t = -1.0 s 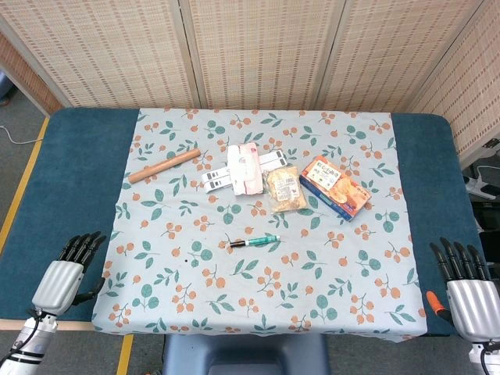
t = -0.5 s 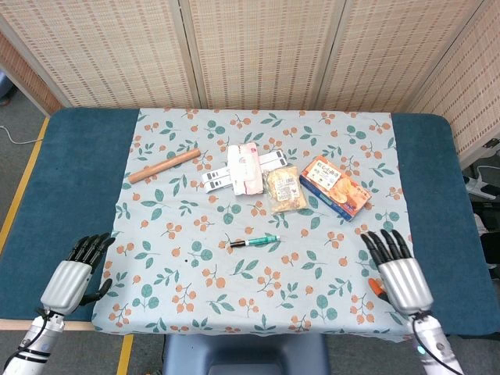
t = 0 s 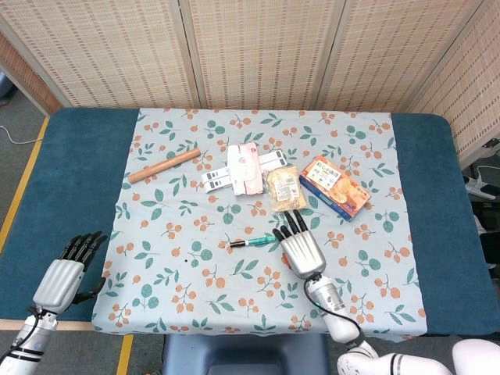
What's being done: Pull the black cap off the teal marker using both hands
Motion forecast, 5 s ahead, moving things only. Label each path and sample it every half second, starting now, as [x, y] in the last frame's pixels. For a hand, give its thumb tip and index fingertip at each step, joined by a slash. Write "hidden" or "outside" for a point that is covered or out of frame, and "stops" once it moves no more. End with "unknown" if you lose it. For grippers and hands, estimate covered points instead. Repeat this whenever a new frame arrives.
teal marker: [261, 241] [261, 241] [261, 241] [262, 245] [259, 247] [251, 244] [241, 246] [236, 248] [232, 250] stops
black marker cap: [237, 244] [237, 244] [237, 244] [238, 250] [235, 248] [226, 243] [217, 245] [211, 246] [208, 248] stops
left robot hand: [104, 278]/[107, 236] [102, 277]/[104, 235] [102, 276]/[105, 234] [102, 276]/[105, 234] [103, 276]/[105, 234] [121, 272]/[130, 243] [175, 265]/[183, 245] [199, 257]/[206, 240] [206, 255]/[210, 241] [207, 254]/[209, 244] [207, 255]/[208, 246]
right robot hand: [283, 255]/[274, 230] [266, 248]/[259, 228] [266, 248]/[259, 229] [262, 250]/[257, 233] [258, 251]/[254, 235] [253, 249]/[247, 234] [244, 251]/[238, 235] [239, 253]/[233, 237] [236, 254]/[230, 238] stops

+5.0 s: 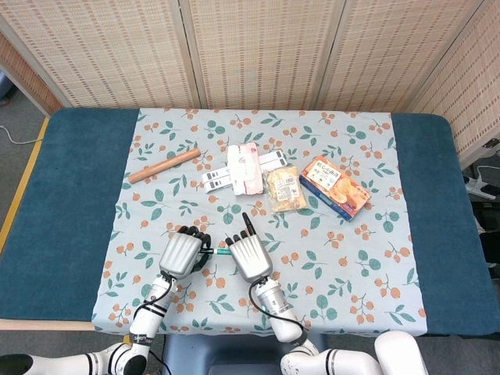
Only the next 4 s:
teal marker: [230, 252] [232, 252] [233, 250] [232, 249] [233, 247] [241, 249] [251, 252] stops
black marker cap: [205, 251] [208, 251] [208, 246] [205, 243] [201, 240] stops
left robot hand: [207, 255]/[208, 246] [209, 255]/[210, 247] [209, 250]/[210, 242] [208, 247]/[207, 239] [203, 243]/[200, 237] [190, 243]/[188, 238] [167, 250]/[165, 245] [127, 266]/[122, 251] [96, 282]/[87, 252]
right robot hand: [234, 256]/[227, 240] [236, 255]/[230, 238] [236, 255]/[230, 237] [236, 253]/[230, 236] [239, 252]/[233, 235] [245, 253]/[238, 235] [259, 260]/[248, 233] [324, 272]/[316, 230] [401, 277]/[403, 232]

